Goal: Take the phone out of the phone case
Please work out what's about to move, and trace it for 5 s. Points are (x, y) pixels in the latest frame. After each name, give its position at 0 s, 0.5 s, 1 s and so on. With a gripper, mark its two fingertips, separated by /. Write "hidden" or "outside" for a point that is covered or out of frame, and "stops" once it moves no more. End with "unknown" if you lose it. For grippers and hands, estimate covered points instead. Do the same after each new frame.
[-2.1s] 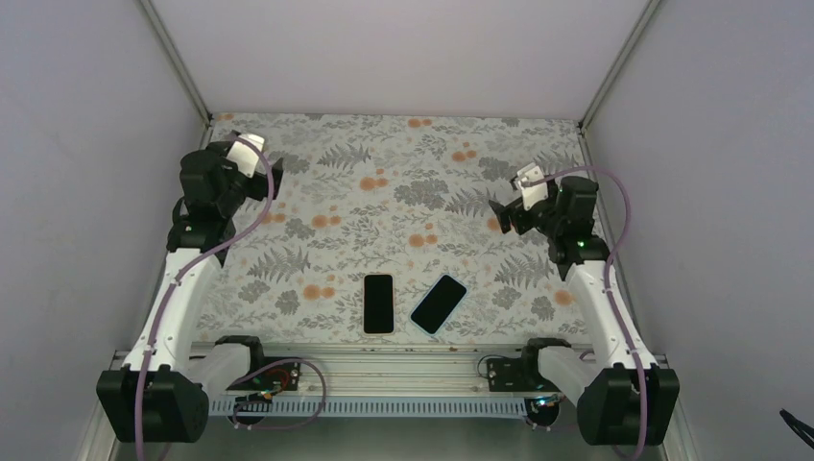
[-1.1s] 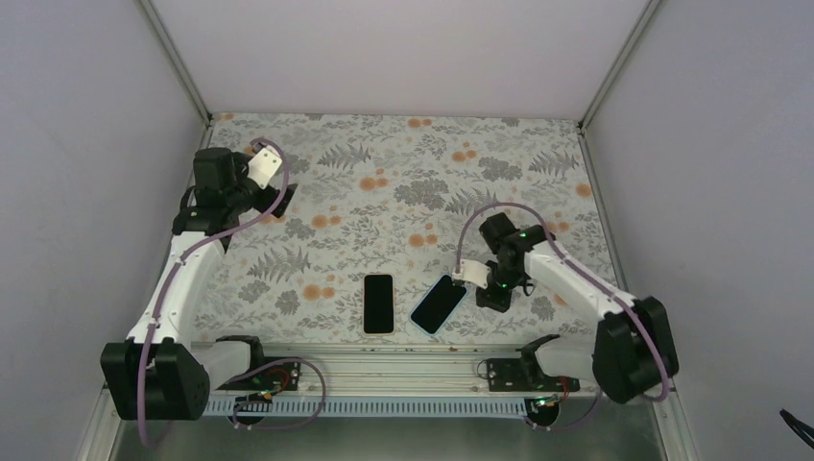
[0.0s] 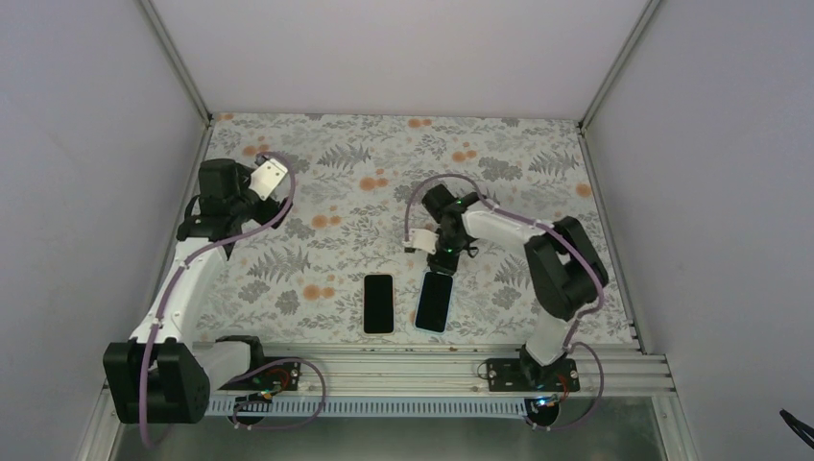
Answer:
black phone: (434, 302) (434, 302) (433, 302) (425, 299) (407, 294) (401, 293) (399, 294) stops
light blue phone case: (434, 302) (434, 302) (433, 302) (425, 299) (407, 294) (401, 293) (399, 294) stops
robot's left gripper: (256, 172)/(290, 198) (245, 168)/(281, 195) (248, 171)/(283, 197) (246, 172)/(281, 198) (238, 174)/(274, 200) stops
robot's right gripper: (433, 271)/(433, 269) (433, 267)/(434, 266) (461, 304)/(461, 303) (448, 296)/(448, 295) (409, 271)/(409, 270) (406, 278)/(419, 246) (410, 314)/(419, 282) (404, 323)/(414, 292) (405, 310)/(413, 274) (395, 326)/(394, 286) (391, 326)/(387, 285)

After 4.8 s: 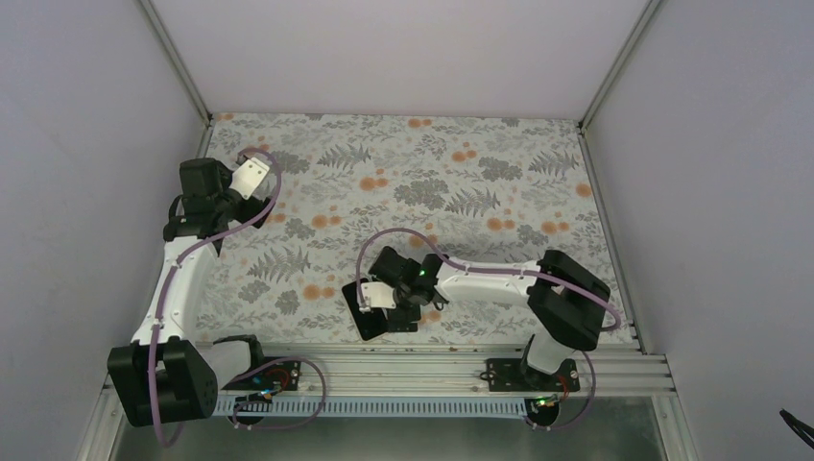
black phone: (396, 298) (396, 298) (396, 298) (397, 282) (398, 267) stops
light blue phone case: (396, 298) (396, 298) (396, 298) (397, 282) (398, 267) stops
robot's left gripper: (234, 174)/(271, 198) (234, 174)/(271, 198) (235, 173)/(272, 197) (235, 173)/(272, 197) (236, 175)/(272, 199) (237, 178)/(273, 202) (240, 185)/(274, 211) (242, 190)/(274, 216) (244, 196)/(275, 222) (241, 197)/(273, 222) (259, 196)/(287, 221)
robot's right gripper: (393, 327)/(390, 286) (391, 330)/(385, 289) (392, 334)/(385, 294) (395, 320)/(390, 280) (414, 290)/(418, 251) (395, 282)/(401, 246) (391, 277)/(402, 245) (397, 280)/(410, 252) (397, 281)/(410, 253) (398, 277)/(411, 250) (398, 273)/(409, 248)

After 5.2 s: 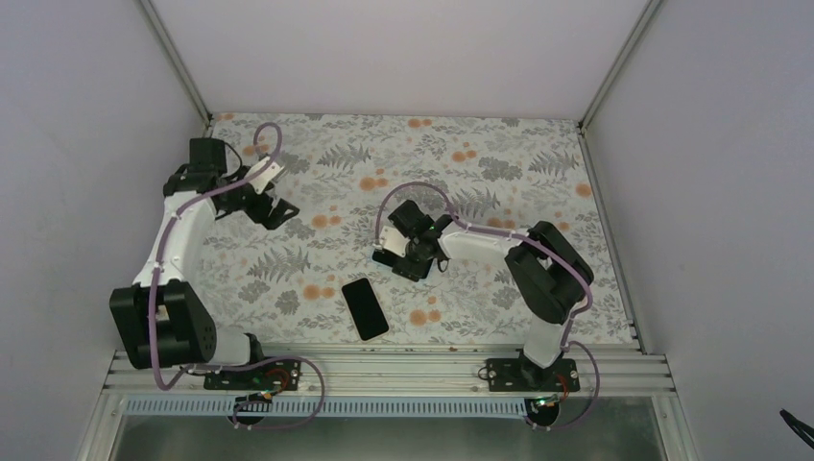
black phone: (402, 260) (392, 234) (370, 219) (363, 210) (360, 209) (367, 219) (373, 229) (369, 230) (370, 232) (372, 234) (379, 251)
light blue phone case: (402, 260) (392, 234) (370, 219) (363, 210) (360, 209) (367, 218) (373, 228) (369, 228) (370, 230) (372, 233) (379, 250)
robot's left gripper: (274, 186)/(298, 211) (320, 194)/(336, 212) (342, 196)/(354, 206) (347, 207)/(355, 211) (352, 209)/(353, 210) (345, 213)/(346, 214) (351, 228)/(351, 231) (350, 229)/(350, 233) (352, 232)/(352, 235) (353, 231)/(354, 234) (359, 249)/(359, 252)
robot's right gripper: (401, 271)/(411, 245) (394, 248)/(404, 220) (374, 233)/(384, 204) (366, 225)/(376, 196) (364, 222)/(374, 193) (389, 240)/(399, 198) (407, 259)/(408, 228) (401, 253)/(400, 227) (401, 251)/(400, 227) (403, 247)/(401, 225) (402, 221)/(403, 199)

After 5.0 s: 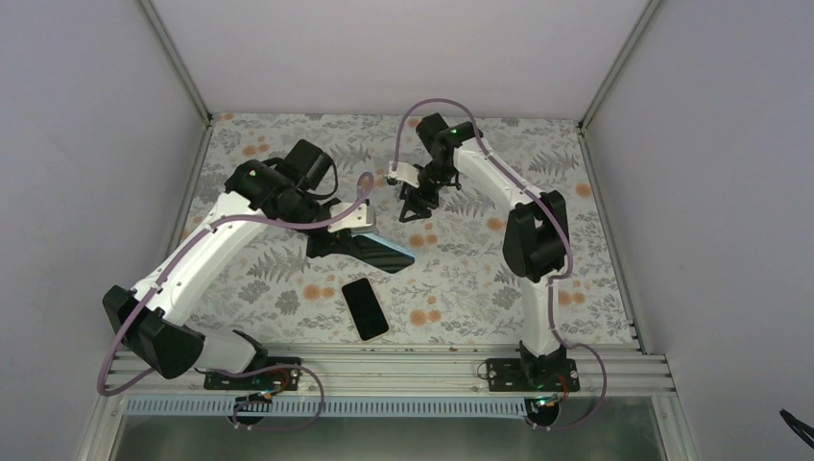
black phone: (379, 252) (381, 237) (384, 236) (384, 234) (382, 224) (383, 223) (387, 226) (386, 230) (379, 224) (373, 219) (397, 159)
light blue phone case: (379, 251) (381, 235) (384, 234) (384, 233) (382, 223) (383, 222) (387, 225) (386, 228) (379, 223) (373, 219) (399, 159)
robot's left gripper: (359, 249)/(359, 252) (360, 234)/(360, 238) (365, 234)/(365, 237) (364, 232)/(365, 236) (365, 225)/(365, 229) (365, 224)/(366, 227) (366, 221)/(367, 225) (365, 225)/(366, 228) (360, 212)/(362, 221) (363, 165)/(372, 205) (357, 140)/(374, 186)
robot's right gripper: (402, 221)/(403, 199) (422, 246)/(422, 221) (418, 243)/(420, 217) (418, 238)/(420, 212) (413, 224)/(418, 201) (409, 220)/(415, 197) (397, 230)/(392, 208) (389, 235)/(383, 218) (384, 233)/(383, 231) (377, 228)/(376, 227) (401, 174)/(402, 174)

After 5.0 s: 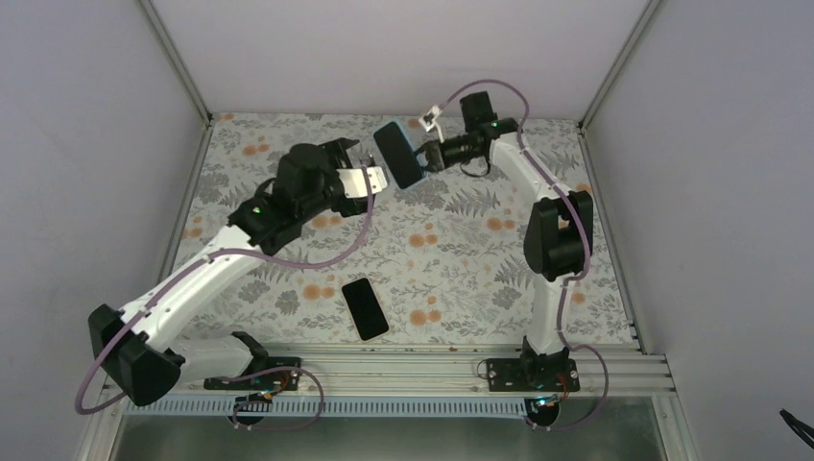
black phone: (399, 154) (402, 127) (405, 119) (407, 112) stops
light blue phone case: (401, 154) (403, 127) (406, 119) (408, 112) (408, 112) stops
robot's left gripper: (357, 142)/(375, 187) (401, 130)/(421, 168) (410, 118)/(434, 154) (397, 112)/(422, 145) (396, 113)/(422, 145) (399, 105)/(427, 139) (394, 102)/(423, 131) (391, 109)/(413, 126) (405, 120)/(418, 129) (410, 122)/(418, 129) (415, 126)/(418, 129)
robot's right gripper: (403, 166)/(404, 166) (405, 136)/(406, 137) (410, 129)/(411, 129) stops

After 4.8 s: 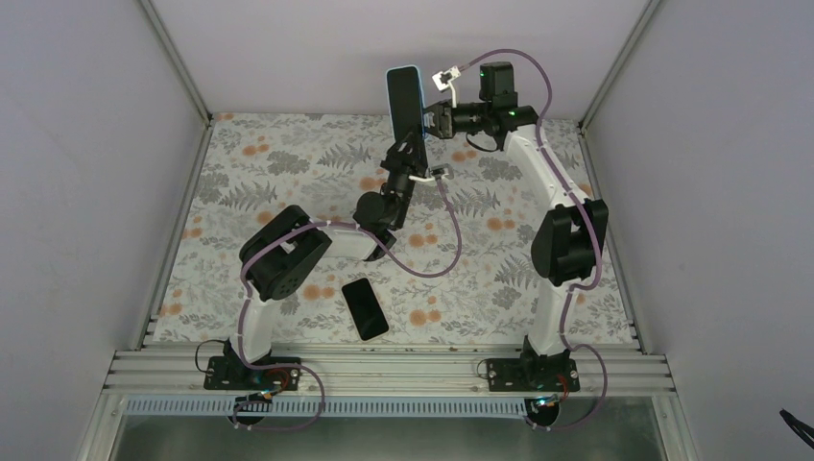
black phone: (406, 104) (407, 107) (408, 111) (408, 114) (385, 121) (355, 130) (324, 146) (291, 198) (287, 224) (293, 241) (293, 241)
light blue phone case: (407, 104) (408, 107) (408, 111) (409, 114) (420, 126) (435, 140) (449, 158) (462, 197) (470, 210) (476, 215) (476, 215)
robot's left gripper: (413, 125)/(418, 129) (416, 127)/(418, 129) (418, 132)/(420, 134) (416, 134)/(418, 136) (414, 141)/(415, 144) (372, 116)/(374, 118) (325, 161)/(326, 162) (294, 210)/(295, 212) (297, 238)/(298, 241) (308, 241)/(312, 265) (313, 188)/(328, 233)
robot's right gripper: (407, 124)/(407, 124) (407, 125)/(408, 124) (412, 128)/(412, 128) (412, 131)/(412, 131) (410, 140)/(410, 140) (447, 146)/(448, 146) (453, 178)/(454, 178) (468, 217)/(469, 217) (474, 220)/(478, 219) (489, 225)/(512, 218) (505, 190)/(539, 168)

